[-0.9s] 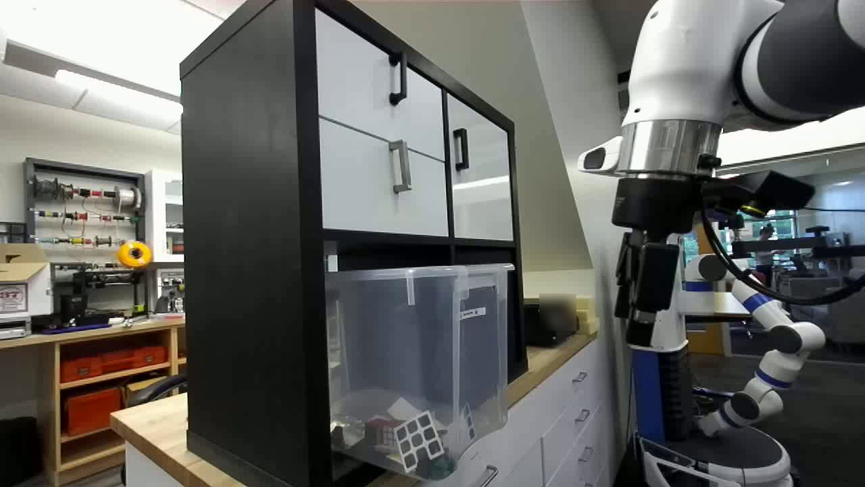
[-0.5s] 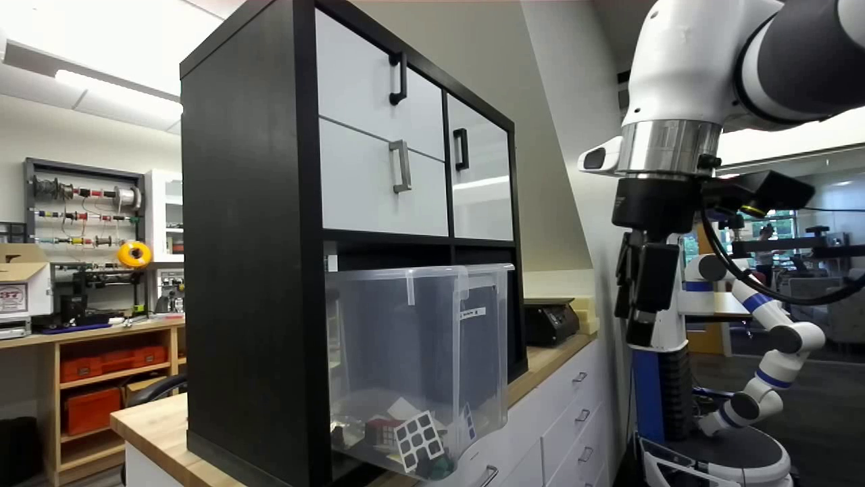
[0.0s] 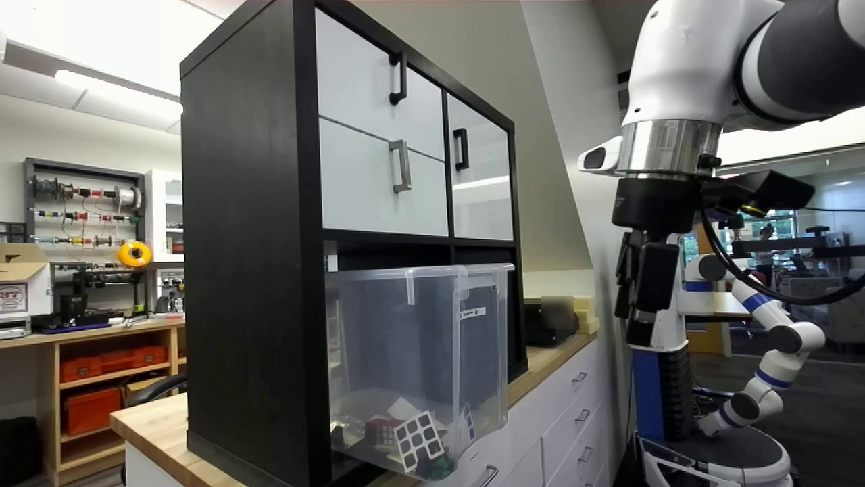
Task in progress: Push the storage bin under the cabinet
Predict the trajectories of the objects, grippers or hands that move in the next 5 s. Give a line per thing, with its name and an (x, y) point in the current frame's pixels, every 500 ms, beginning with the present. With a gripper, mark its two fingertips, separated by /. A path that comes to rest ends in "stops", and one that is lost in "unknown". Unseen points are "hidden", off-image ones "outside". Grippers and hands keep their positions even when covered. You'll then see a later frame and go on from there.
clear plastic storage bin: (412, 367) (412, 367) (412, 367) (412, 367) (412, 367) (412, 367) (410, 366) (403, 364) (392, 364) (381, 363) (374, 362)
gripper: (623, 317)/(635, 342) (623, 317)/(635, 342) (615, 318)/(626, 344) (567, 325)/(566, 351) (530, 323)/(516, 345) (508, 316)/(487, 336) (498, 313)/(474, 332) (487, 313)/(461, 330) (468, 314)/(440, 331) (447, 316)/(416, 333) (429, 317)/(397, 334)

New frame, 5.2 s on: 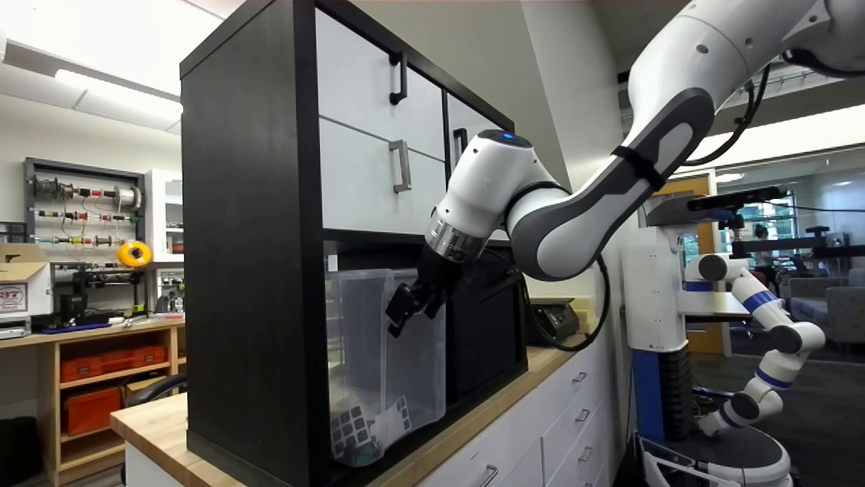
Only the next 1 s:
gripper: (426, 317)/(394, 334) (425, 324)/(393, 342) (444, 339)/(415, 362)

